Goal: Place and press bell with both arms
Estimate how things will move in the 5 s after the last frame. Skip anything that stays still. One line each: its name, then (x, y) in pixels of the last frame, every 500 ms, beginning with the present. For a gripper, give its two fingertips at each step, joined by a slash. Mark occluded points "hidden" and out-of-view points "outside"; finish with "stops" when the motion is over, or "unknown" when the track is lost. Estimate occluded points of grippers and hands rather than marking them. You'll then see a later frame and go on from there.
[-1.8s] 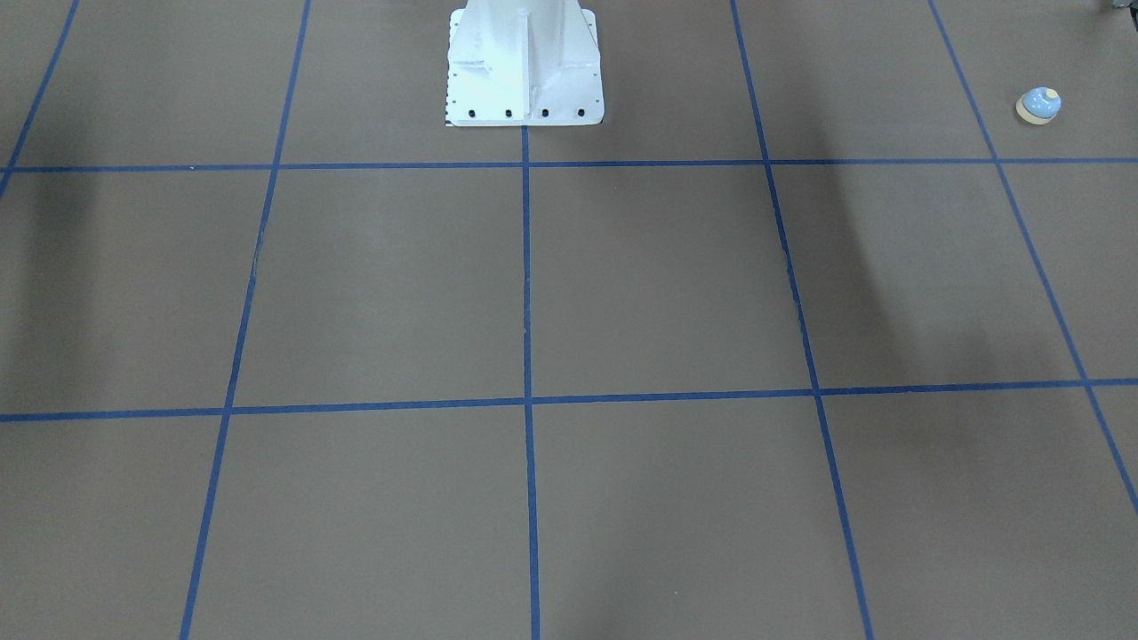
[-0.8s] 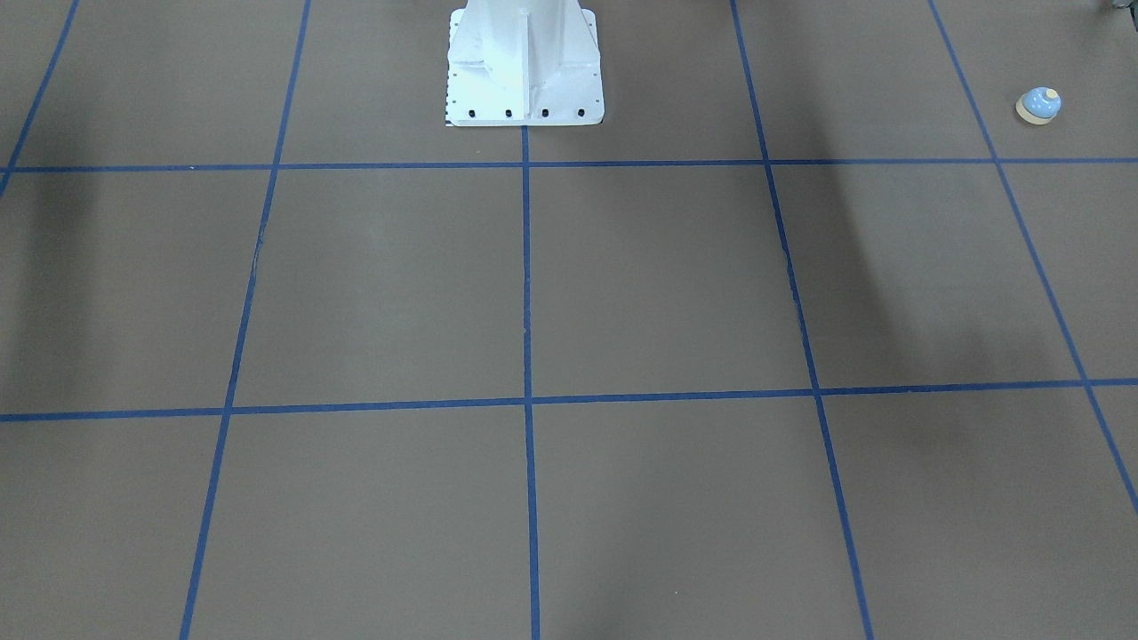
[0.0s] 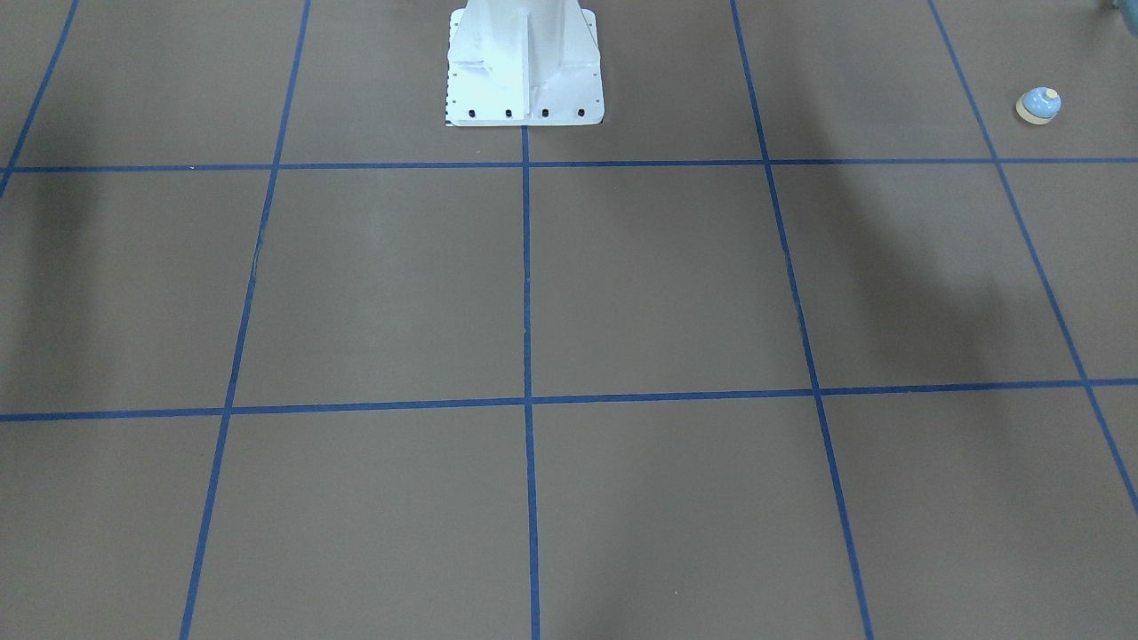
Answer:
small blue bell: (1038, 107) (1038, 107) (1038, 107) (1038, 107) (1038, 107) (1038, 107) (1038, 107) (1038, 107) (1020, 112) (1001, 118) (932, 185)
robot's left gripper: outside outside/(1115, 161) (1123, 142)/(1073, 141) (1092, 122)/(1045, 122) (1076, 116)/(1029, 118) (1072, 112)/(1024, 113) (1067, 111)/(1019, 110) (1060, 112)/(1016, 109) (1055, 104)/(1020, 100) (1017, 115)/(984, 108) (947, 187)/(910, 180)

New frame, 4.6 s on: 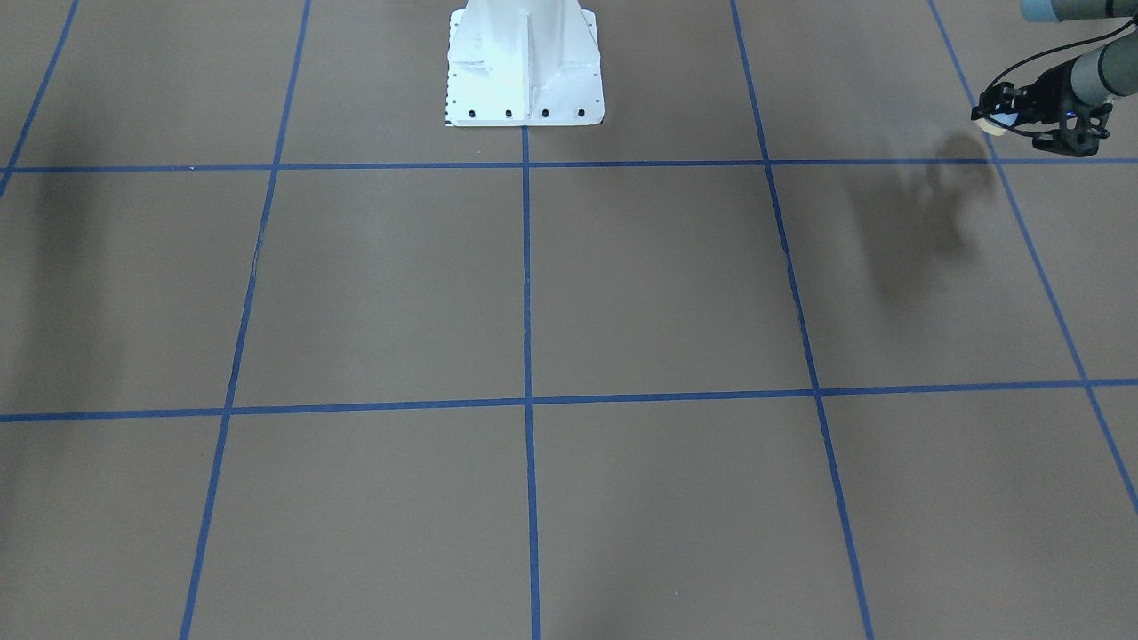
small blue bell: (998, 119) (915, 201) (752, 243) (631, 270) hidden hidden hidden hidden hidden (530, 297) (530, 297)
robot's left gripper: (1005, 125)/(972, 118) (929, 203)/(892, 195) (791, 241)/(749, 231) (621, 279)/(576, 271) (566, 290)/(523, 286) (555, 289)/(513, 285) (549, 292)/(507, 288) (553, 297)/(510, 294) (558, 303)/(501, 299) (624, 305)/(561, 302) (777, 297)/(717, 289)
robot's right gripper: outside outside outside outside outside outside outside outside (10, 279)/outside (234, 302)/(161, 312) (436, 274)/(392, 276)

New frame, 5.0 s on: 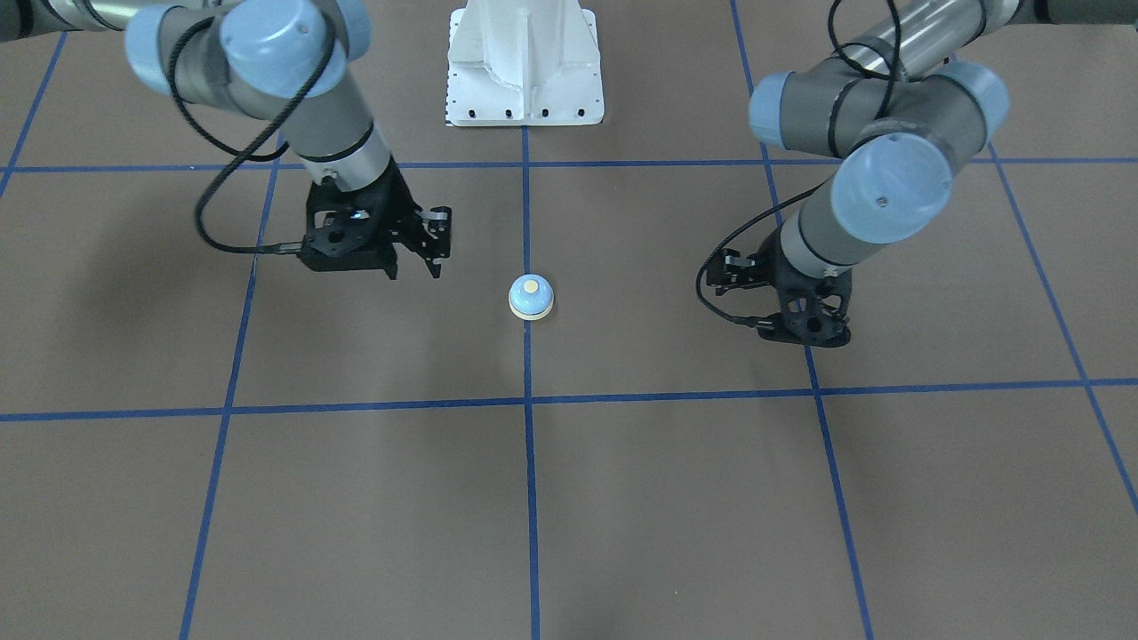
robot's left gripper: (779, 297)/(719, 288) (869, 274)/(807, 264) (878, 265)/(815, 255) (877, 265)/(815, 255) (877, 264)/(815, 254) (876, 263)/(813, 253) (897, 265)/(834, 252) (1024, 265)/(957, 246) outside/(1095, 235) outside outside
robot's right gripper: (437, 274)/(394, 276) (519, 271)/(519, 271) (529, 282)/(529, 282) (530, 292)/(530, 292) (534, 290)/(534, 290) (509, 288)/(509, 288) (320, 295)/(320, 295) (41, 310)/(41, 310) outside outside outside

